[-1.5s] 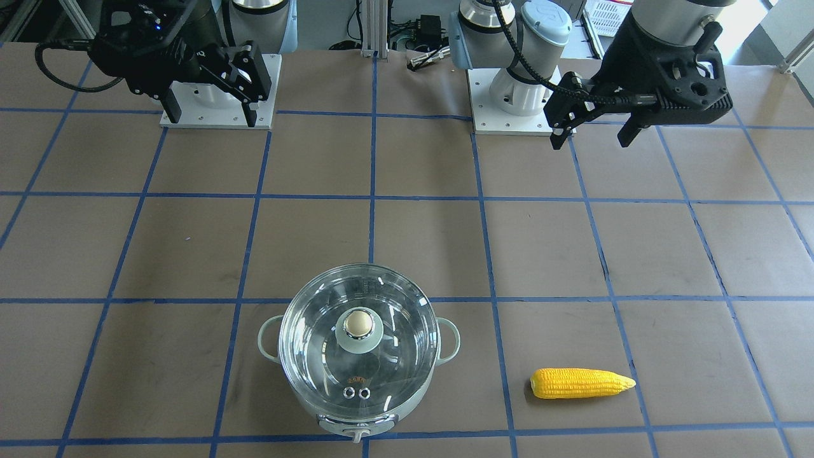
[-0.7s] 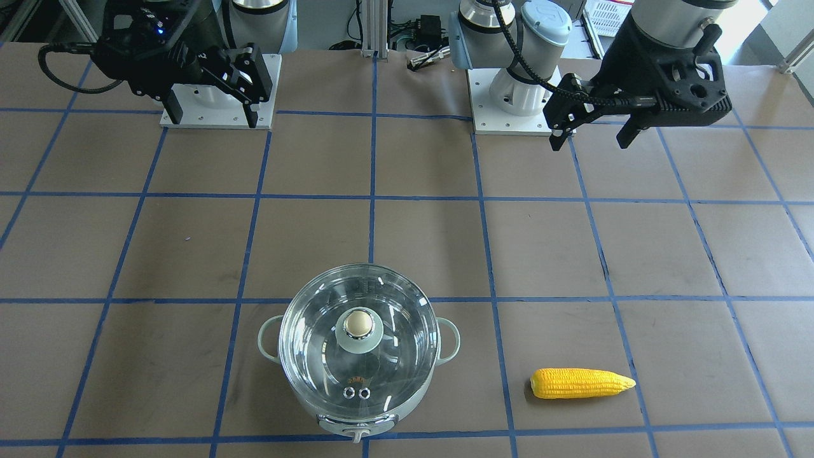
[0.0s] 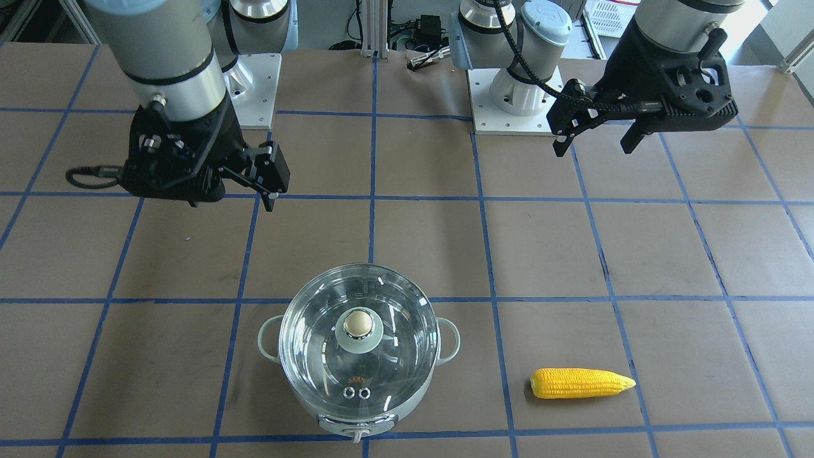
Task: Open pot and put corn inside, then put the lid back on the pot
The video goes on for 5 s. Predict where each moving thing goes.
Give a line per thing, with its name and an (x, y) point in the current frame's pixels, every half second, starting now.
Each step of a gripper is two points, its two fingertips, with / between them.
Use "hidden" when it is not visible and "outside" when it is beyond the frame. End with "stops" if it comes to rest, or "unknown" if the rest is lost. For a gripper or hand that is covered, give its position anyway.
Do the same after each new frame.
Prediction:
glass pot lid: (359, 341) (359, 341) (359, 341) (358, 341) (357, 341) (355, 341) (316, 287) (272, 227) (228, 166) (225, 159) (223, 153)
robot's left gripper: (620, 150)/(558, 153) (626, 170)/(564, 174) (626, 208)/(571, 223) (600, 254)/(575, 293) (587, 266)/(584, 317) (609, 301)/(624, 356) (590, 332)/(606, 386) (568, 343)/(580, 393) (571, 355)/(586, 406) (568, 359)/(583, 409) (566, 361)/(579, 407)
robot's right gripper: (267, 206)/(199, 200) (338, 310)/(274, 301) (380, 337)/(320, 329) (384, 339)/(328, 332) (373, 340)/(339, 336) (368, 338)/(336, 334) (349, 300)/(313, 296) (268, 209)/(230, 204) (243, 151)/(205, 145) (239, 137)/(201, 132) (238, 137)/(200, 132)

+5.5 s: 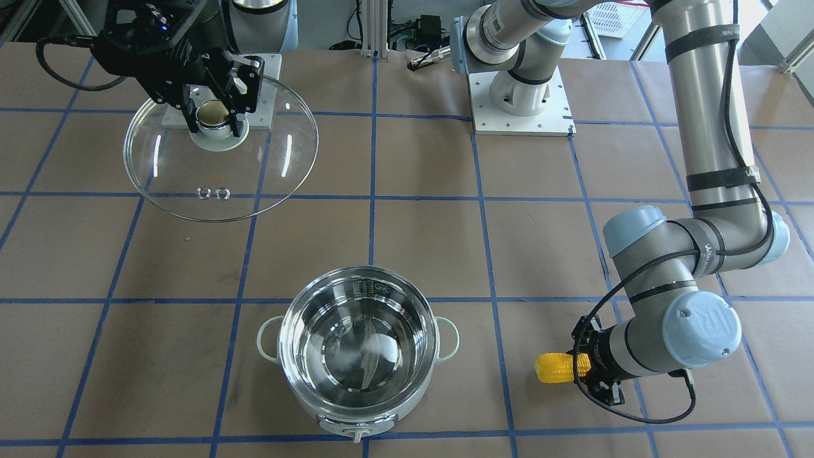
yellow corn cob: (589, 368) (604, 347) (567, 338) (485, 338) (404, 339) (361, 344) (351, 343) (350, 334) stops
robot's left gripper: (572, 356)/(579, 380) (602, 341)/(613, 364) (550, 322)/(560, 343) (453, 320)/(462, 342) (371, 328)/(378, 348) (345, 341)/(350, 360) (335, 336)/(341, 356) (339, 330)/(345, 349) (332, 319)/(338, 338) (329, 320)/(335, 338) (340, 325)/(344, 344)

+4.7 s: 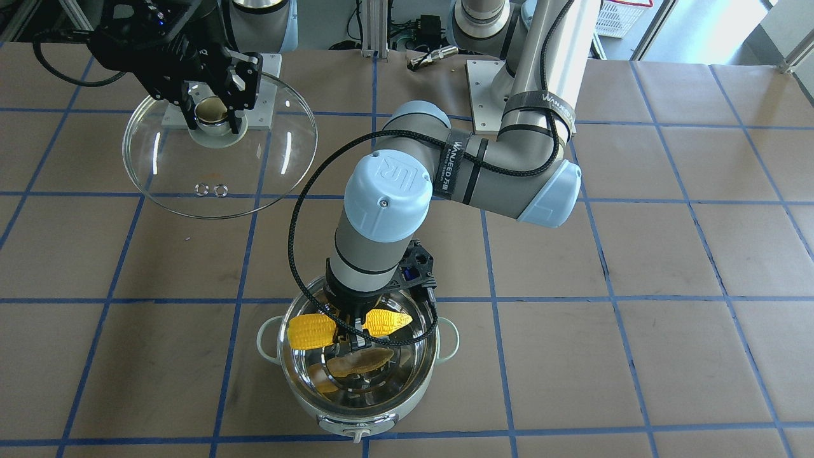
glass pot lid: (220, 145) (220, 145) (220, 145) (221, 155) (221, 172) (222, 190) (252, 229) (298, 280) (343, 331) (356, 345) (356, 345)
yellow corn cob: (348, 327) (354, 337) (359, 347) (361, 354) (361, 359) stops
robot's left gripper: (334, 321)/(339, 340) (341, 326)/(346, 345) (353, 328)/(358, 353) (355, 313)/(368, 366) (402, 308)/(420, 364) (540, 261)/(560, 321) (606, 178)/(602, 233) (624, 181)/(591, 226) (636, 193)/(577, 217) (618, 192)/(551, 199) (602, 187)/(536, 188)
robot's right gripper: (237, 134)/(199, 129) (237, 134)/(199, 129) (237, 134)/(199, 129) (238, 135)/(200, 130) (233, 139)/(194, 135) (249, 206)/(210, 202) (332, 288)/(296, 284) (358, 334)/(325, 328) (369, 343)/(337, 338) stops

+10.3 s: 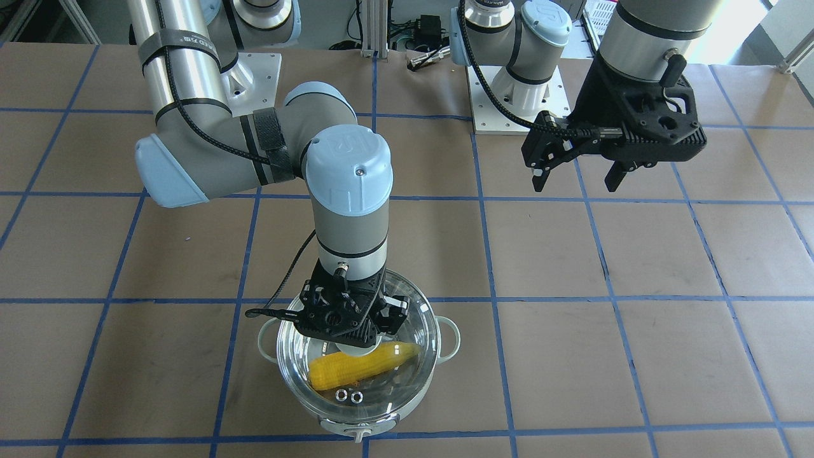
robot's right gripper: (369, 344)/(338, 337) (369, 343)/(337, 336) (368, 342)/(337, 335) (367, 342)/(336, 336) (366, 342)/(335, 335) (369, 341)/(338, 334) (371, 340)/(340, 333) (372, 340)/(341, 333) (375, 340)/(340, 333) (386, 333)/(326, 324) (333, 254)/(266, 246)

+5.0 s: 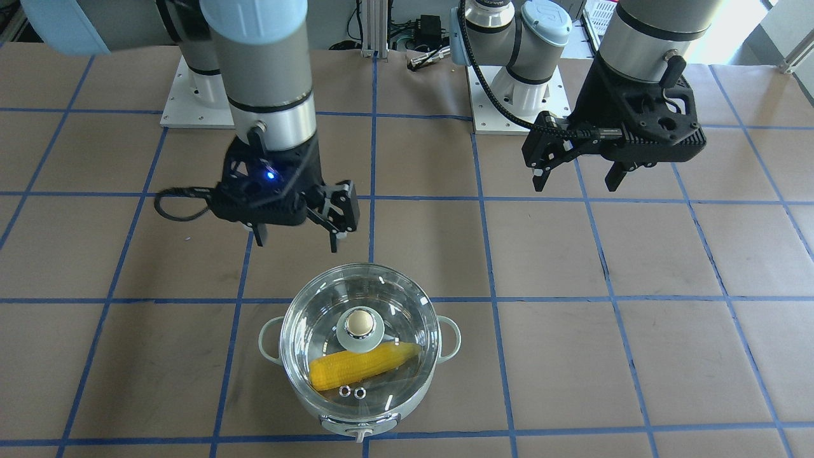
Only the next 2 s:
robot's right gripper: (335, 256)/(268, 248) (244, 140)/(173, 132) (232, 123)/(160, 115) (218, 127)/(147, 120) (218, 126)/(147, 119)

